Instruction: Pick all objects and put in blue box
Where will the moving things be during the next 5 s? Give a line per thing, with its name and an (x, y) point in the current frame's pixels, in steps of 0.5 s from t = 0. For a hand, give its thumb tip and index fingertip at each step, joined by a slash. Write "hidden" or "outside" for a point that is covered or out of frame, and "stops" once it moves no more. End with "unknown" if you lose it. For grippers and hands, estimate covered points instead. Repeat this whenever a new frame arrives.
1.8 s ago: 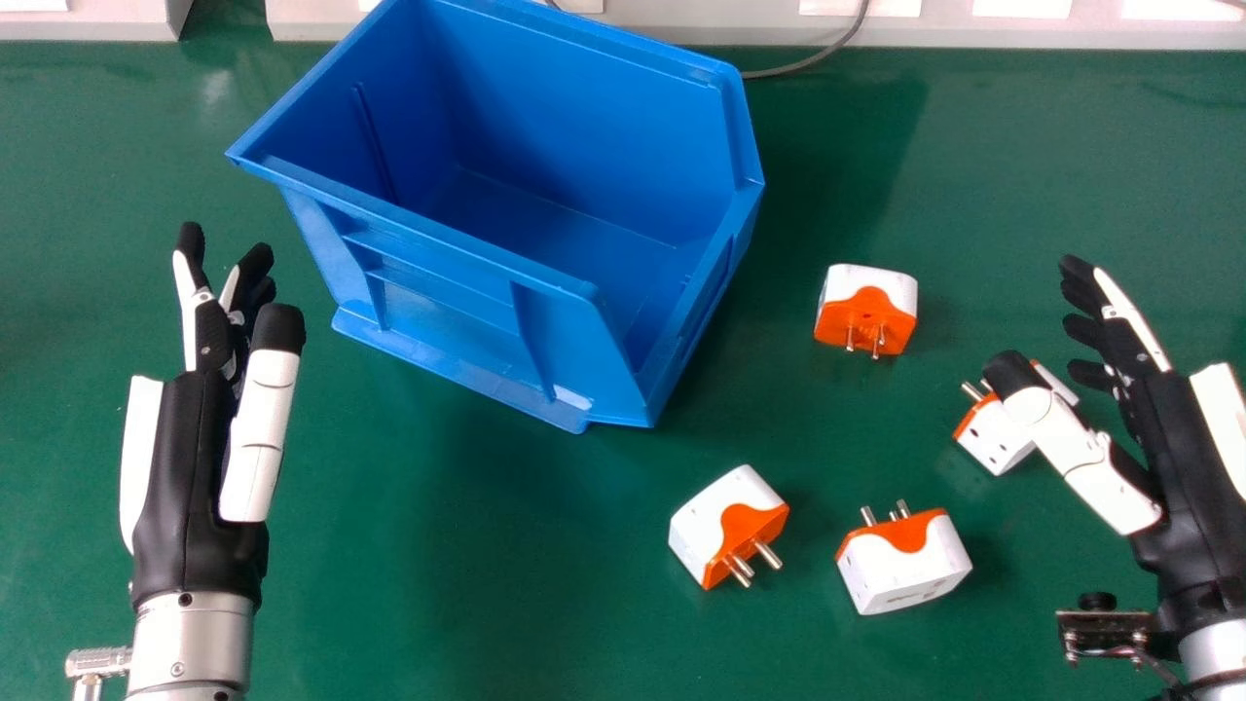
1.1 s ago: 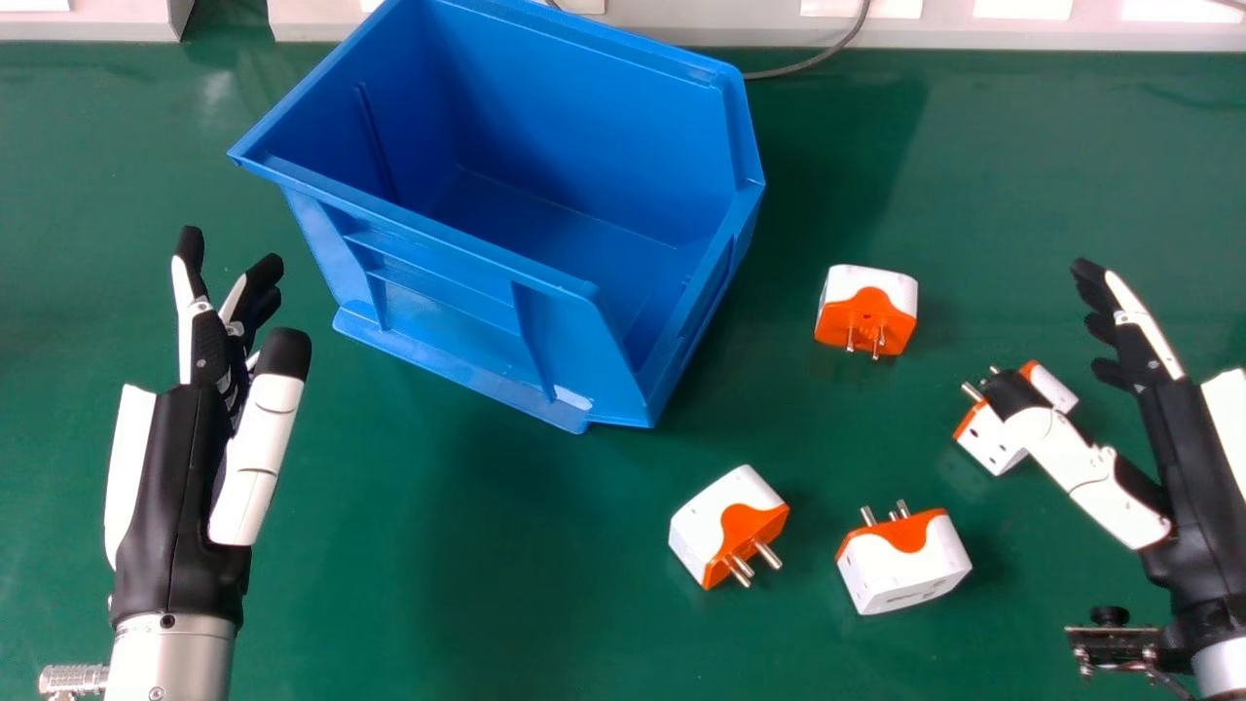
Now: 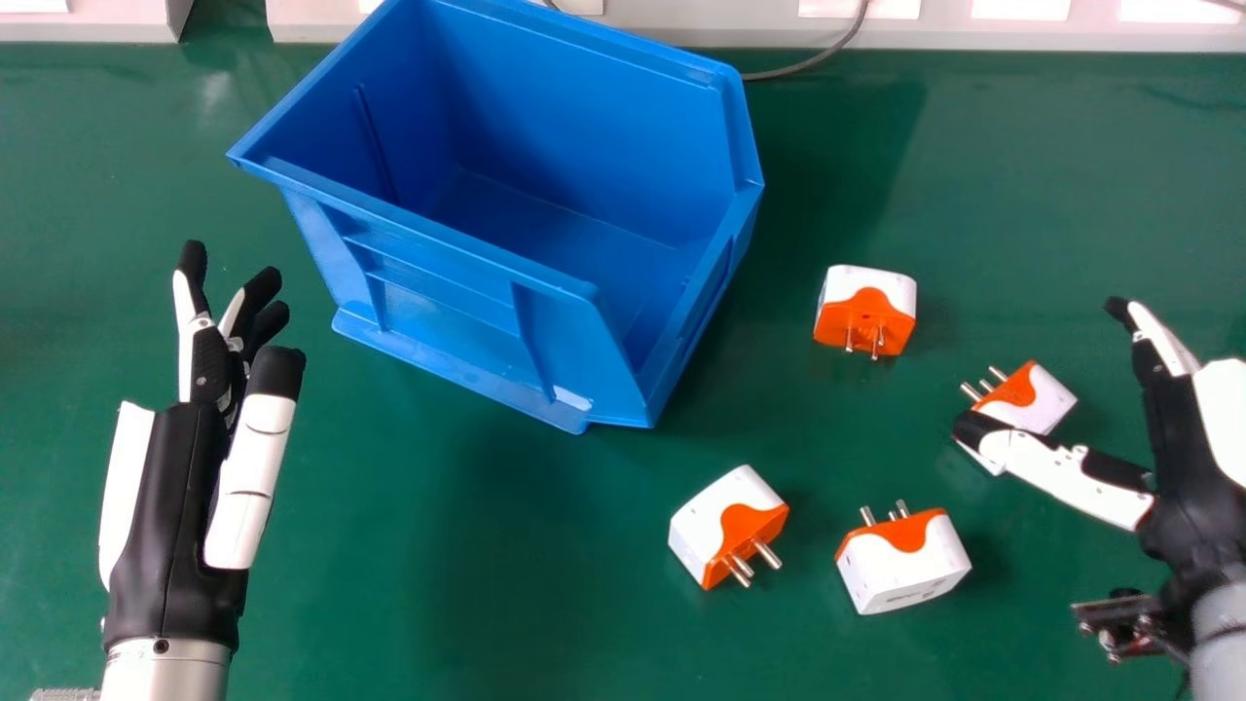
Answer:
white and orange plug adapter: (1014, 417) (1014, 417) (1014, 417) (1014, 417) (1014, 414) (1012, 408) (1009, 404) (1012, 403) (1017, 403) (1022, 403) (979, 352)
right robot hand: (962, 426)/(1112, 306) (957, 445)/(1098, 327) (953, 463)/(1084, 349) (948, 481)/(1071, 370) (956, 466)/(1078, 359) (960, 458)/(1076, 351) (957, 458)/(1065, 357) (963, 458)/(1061, 362) (974, 460)/(1064, 362) (985, 461)/(1068, 362) (948, 414)/(1025, 306)

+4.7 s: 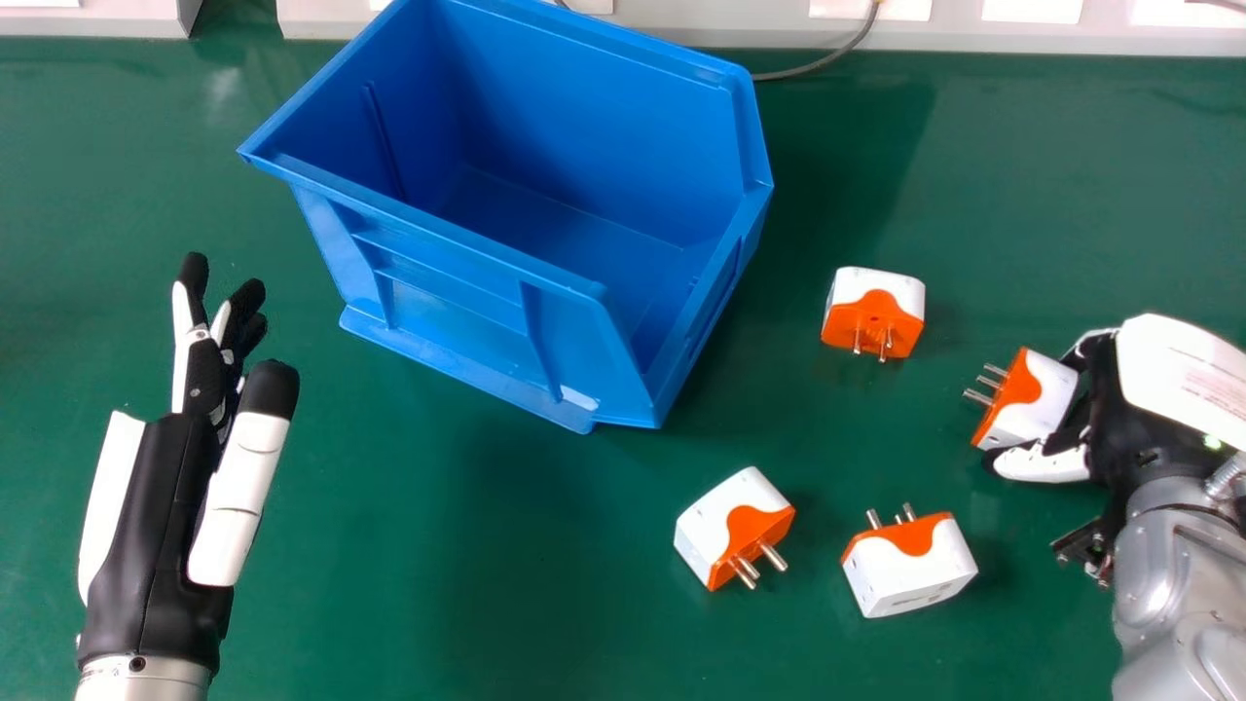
white and orange plug adapter: (1024, 403) (949, 317) (875, 232) (800, 146) (664, 143) (586, 165) (559, 184) (522, 204) (484, 225) (461, 238) (461, 238)
right robot hand: (989, 461)/(1069, 362) (921, 383)/(996, 269) (854, 304)/(922, 175) (786, 226)/(849, 82) (665, 219)/(705, 82) (596, 237)/(619, 111) (586, 237)/(610, 117) (575, 214)/(623, 104) (565, 192)/(635, 91) (623, 210)/(710, 114) (783, 288)/(880, 191)

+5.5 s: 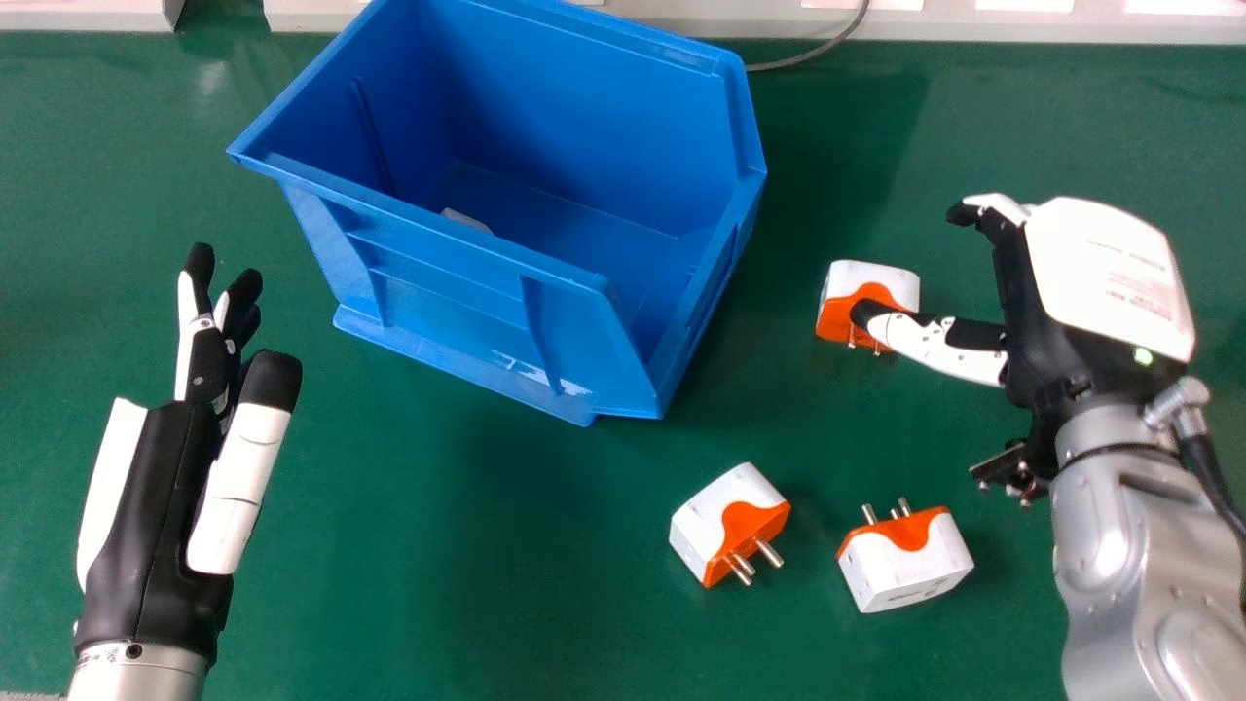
white and orange plug adapter: (866, 310) (866, 310) (866, 310) (866, 310) (866, 310) (866, 310) (866, 310) (870, 305) (878, 303) (877, 297) (860, 234)
left robot hand: (276, 360)/(200, 251) (276, 366)/(202, 257) (268, 372)/(190, 260) (264, 376)/(180, 260) (263, 380)/(172, 259) (258, 383)/(164, 259) (249, 387)/(151, 262) (236, 395)/(137, 271) (233, 399)/(132, 273) (244, 387)/(139, 259) (256, 374)/(151, 245)
right robot hand: (859, 312)/(954, 214) (859, 370)/(917, 234) (867, 383)/(907, 232) (858, 390)/(891, 238) (838, 395)/(871, 247) (832, 396)/(860, 252) (841, 388)/(863, 254) (854, 367)/(866, 252) (878, 359)/(869, 254) (887, 358)/(870, 245) (872, 304)/(860, 172)

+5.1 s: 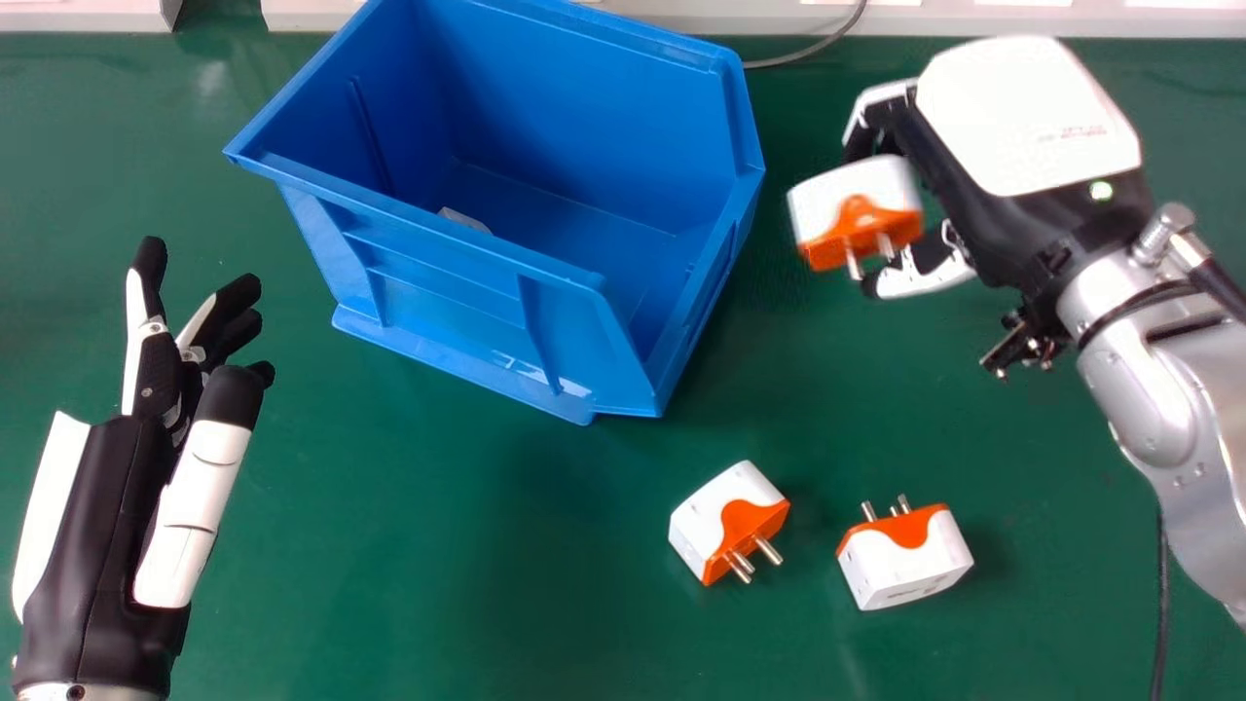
white and orange plug adapter: (855, 214) (714, 142) (631, 132) (621, 197) (611, 261) (610, 292) stops
left robot hand: (259, 372)/(154, 243) (274, 368)/(177, 241) (296, 372)/(185, 253) (298, 374)/(189, 255) (301, 377)/(193, 256) (299, 365)/(195, 245) (294, 349)/(192, 231) (283, 352)/(181, 240) stops
right robot hand: (868, 286)/(857, 150) (726, 212)/(703, 72) (633, 203)/(594, 64) (595, 219)/(558, 45) (558, 235)/(522, 25) (574, 249)/(539, 13) (648, 280)/(618, 26) (814, 387)/(805, 126) (860, 503)/(841, 254) (877, 621)/(838, 390) (885, 656)/(836, 447)

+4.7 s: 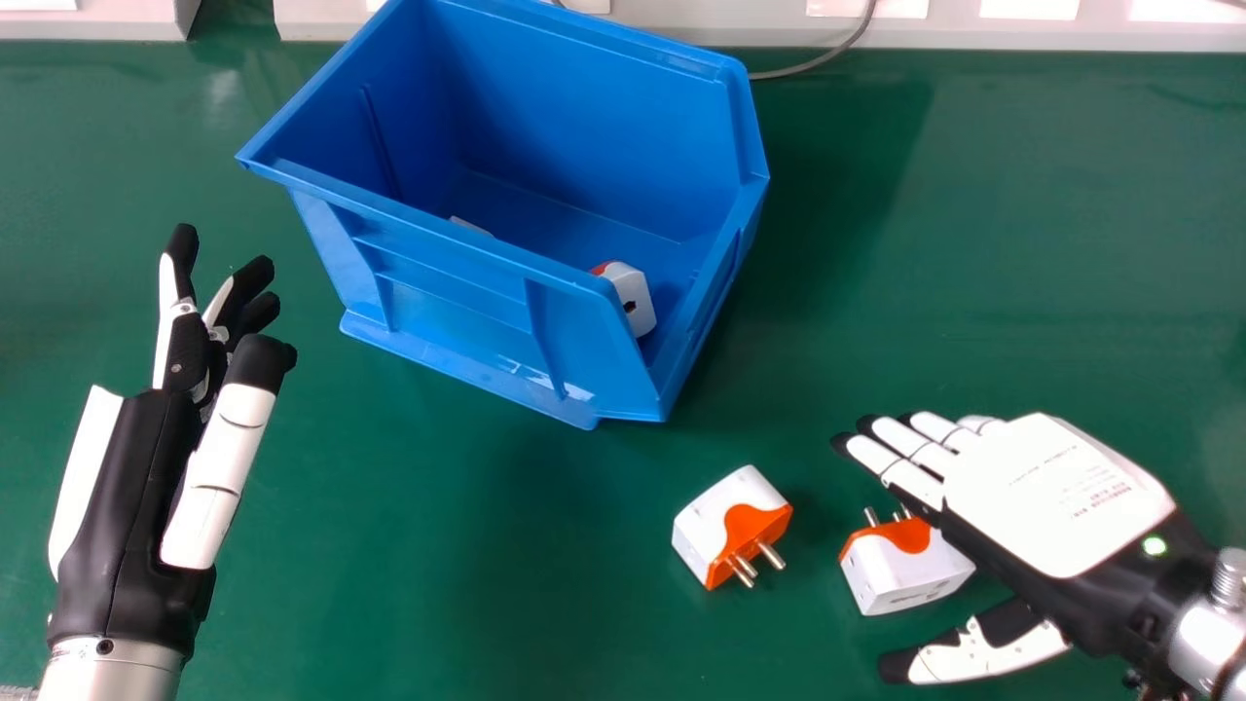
white and orange plug adapter: (903, 559) (903, 559) (907, 558) (921, 546) (924, 509) (881, 373) (797, 201) (667, 164) (597, 163) (574, 188) (516, 199)
left robot hand: (278, 352)/(185, 232) (270, 352)/(175, 231) (262, 352)/(167, 229) (261, 348)/(168, 224) (262, 347)/(169, 224) (263, 344)/(172, 223) (263, 342)/(175, 224) (269, 348)/(178, 233) (281, 350)/(188, 233) (294, 348)/(196, 232) (304, 347)/(193, 232)
right robot hand: (884, 668)/(837, 444) (886, 648)/(835, 449) (896, 627)/(844, 461) (929, 599)/(886, 485) (933, 563)/(889, 447) (886, 432)/(855, 310) (796, 267)/(782, 139) (673, 227)/(654, 106) (611, 220)/(586, 112) (597, 227)/(574, 90) (579, 231)/(564, 13)

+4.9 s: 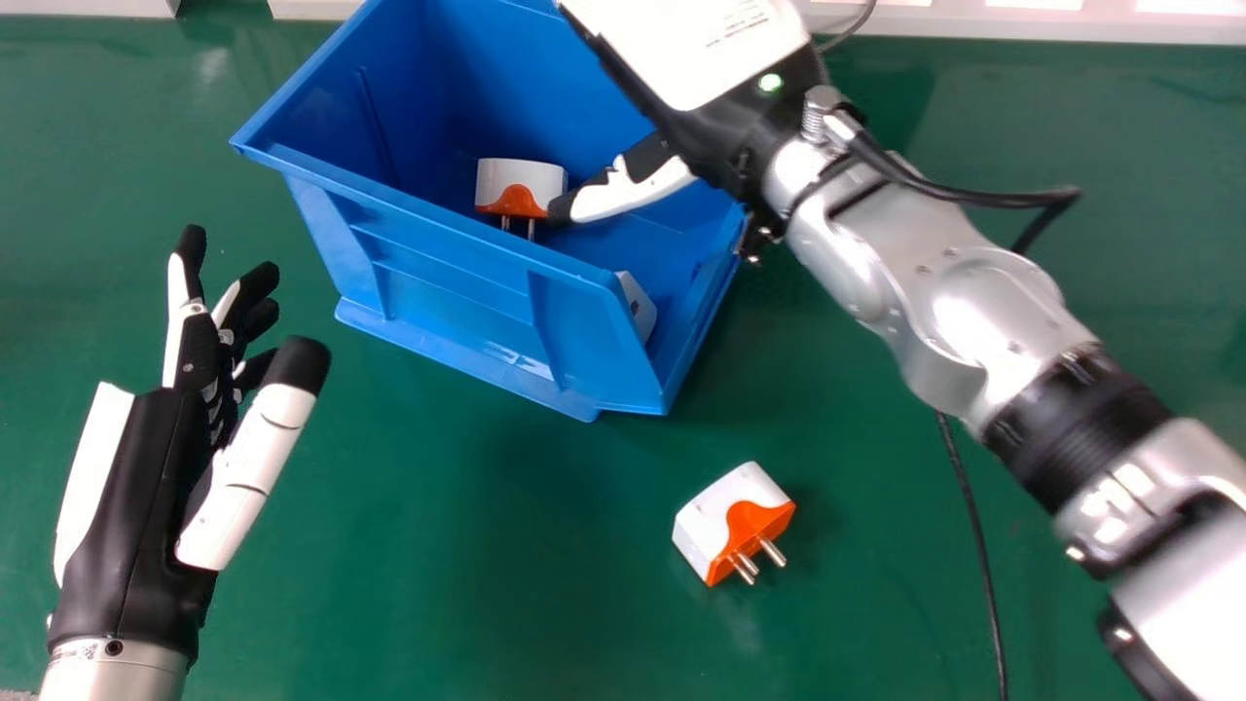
white and orange plug adapter: (730, 526) (730, 526) (730, 526) (730, 526) (730, 526) (730, 526) (731, 524) (732, 517) (731, 505) (750, 498) (838, 470)
left robot hand: (306, 347)/(195, 232) (299, 349)/(187, 232) (294, 351)/(186, 231) (298, 357)/(202, 233) (301, 363)/(203, 240) (296, 363)/(198, 241) (289, 361)/(191, 237) (283, 358)/(184, 231) (280, 352)/(181, 224) (285, 348)/(181, 224) (291, 342)/(180, 227)
right robot hand: (553, 210)/(535, 0) (684, 312)/(677, 64) (784, 430)/(787, 162) (772, 572)/(759, 343) (771, 628)/(722, 421) (755, 606)/(693, 415) (751, 601)/(674, 422) (751, 591)/(677, 430) (754, 573)/(696, 442) (776, 563)/(727, 448) (858, 540)/(819, 420)

